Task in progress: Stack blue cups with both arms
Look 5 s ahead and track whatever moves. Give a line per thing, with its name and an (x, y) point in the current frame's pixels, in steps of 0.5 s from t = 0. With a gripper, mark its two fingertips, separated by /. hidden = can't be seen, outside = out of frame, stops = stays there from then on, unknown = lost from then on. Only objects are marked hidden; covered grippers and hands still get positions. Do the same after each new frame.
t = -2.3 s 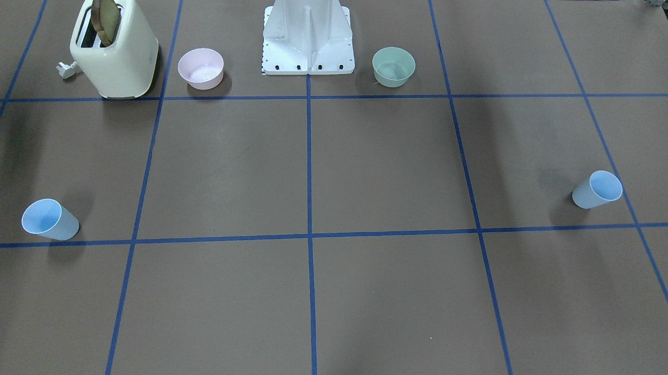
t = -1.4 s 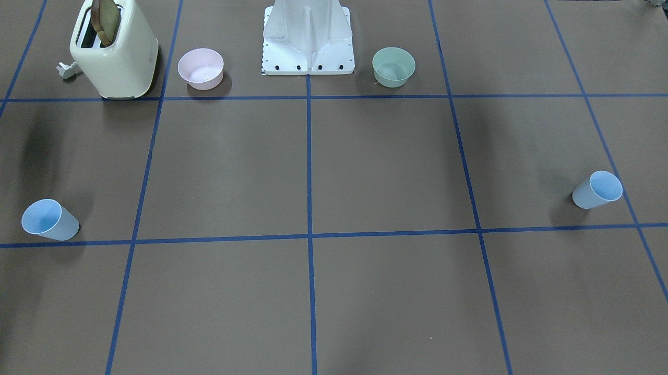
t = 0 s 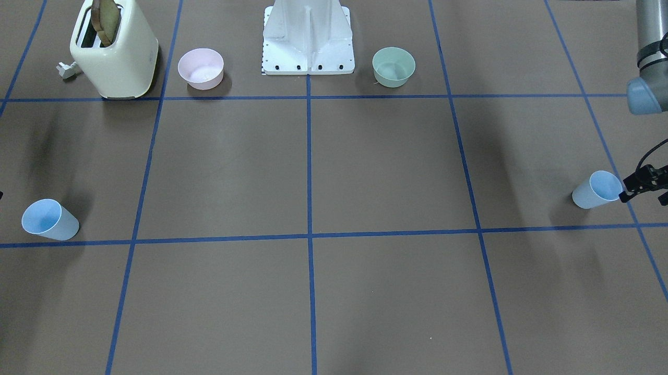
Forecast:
light blue cup: (597, 190) (597, 190) (597, 190) (597, 190) (597, 190) (597, 189) (593, 188) (587, 185) (565, 173) (536, 164) (490, 160)
robot's left gripper: (660, 204)/(624, 201) (651, 201)/(615, 197) (646, 197)/(611, 193) (639, 192)/(604, 187) (634, 192)/(601, 187) (620, 193)/(602, 191) (608, 193)/(606, 193) (596, 190)/(595, 190) (582, 171)/(581, 171) (544, 168)/(543, 168) (500, 165)/(499, 165)
robot's right gripper: (1, 203)/outside (13, 200)/outside (17, 200)/outside (17, 200)/outside (18, 200)/outside (18, 200)/outside (18, 200)/outside (21, 205)/outside (28, 220)/outside (38, 225)/outside (41, 225)/outside

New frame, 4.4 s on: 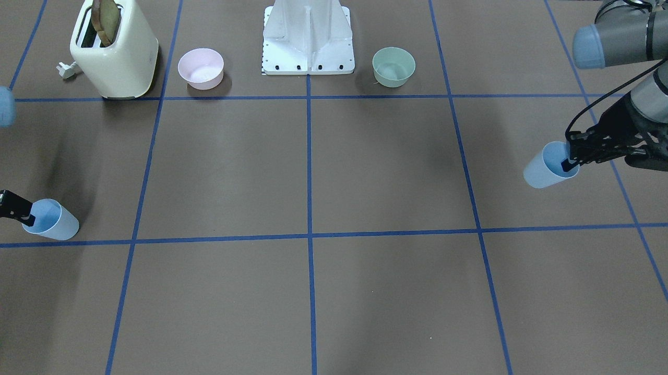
light blue cup: (550, 165) (503, 161) (467, 159) (448, 158) (432, 157) (391, 157) (351, 159) (324, 161) (313, 161) (309, 159) (306, 157)
light blue cup: (50, 220) (50, 220) (50, 220) (50, 220) (50, 220) (45, 228) (37, 241) (34, 254) (34, 262) stops
robot's left gripper: (558, 170)/(557, 169) (511, 165)/(509, 165) (482, 164)/(481, 164) (459, 163)/(458, 163) (447, 161)/(446, 161) (411, 158)/(409, 158) (367, 159)/(365, 159) (336, 164)/(335, 164) (329, 164)/(328, 164) (323, 160)/(322, 160) (323, 160)/(314, 159)
robot's right gripper: (35, 225)/outside (41, 225)/outside (41, 223)/outside (44, 222)/(1, 227) (45, 224)/(17, 227) (36, 230)/(35, 230) (24, 242)/(22, 243) (21, 257)/(19, 257) (25, 265)/(23, 265) stops

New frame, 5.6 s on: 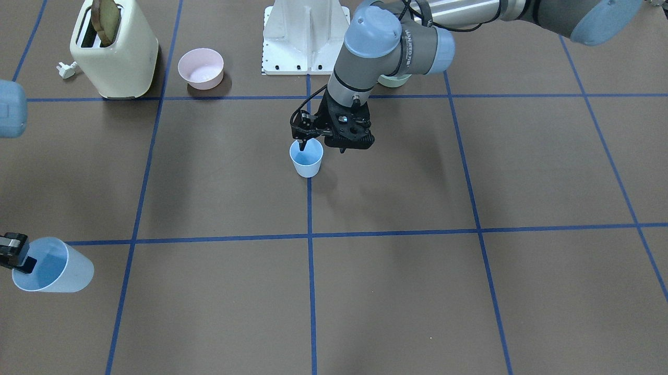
light blue cup: (53, 266) (106, 245) (162, 223) (210, 204) (252, 190) (279, 178) (300, 167) (306, 155) (305, 148) stops
robot's left gripper: (337, 153)/(300, 150) (397, 160)/(358, 155) (495, 178)/(455, 168) (575, 182)/(535, 170) (625, 177)/(585, 165) (665, 171)/(625, 158) outside/(655, 153) outside/(659, 156) stops
robot's right gripper: (37, 269)/(35, 269) (106, 242)/(105, 242) (179, 214)/(177, 214) (214, 196)/(213, 196) (244, 186)/(242, 186) (275, 172)/(274, 172) (289, 162)/(287, 162) (291, 148)/(290, 147) (288, 140)/(286, 139) stops

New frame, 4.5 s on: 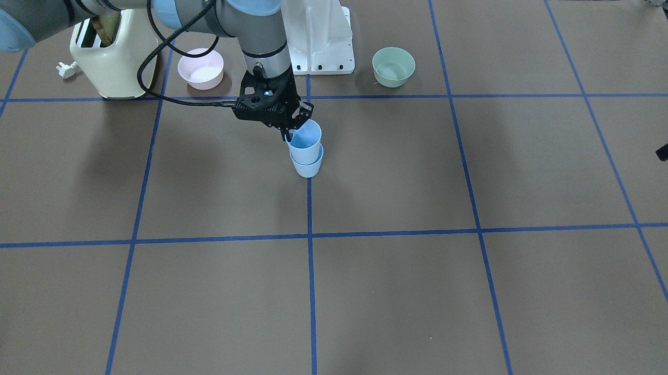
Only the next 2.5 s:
robot's right gripper: (288, 138)/(286, 138) (288, 138)/(286, 138) (290, 139)/(283, 139) (298, 139)/(263, 138) (226, 166)/(178, 167) (65, 200)/(8, 207)

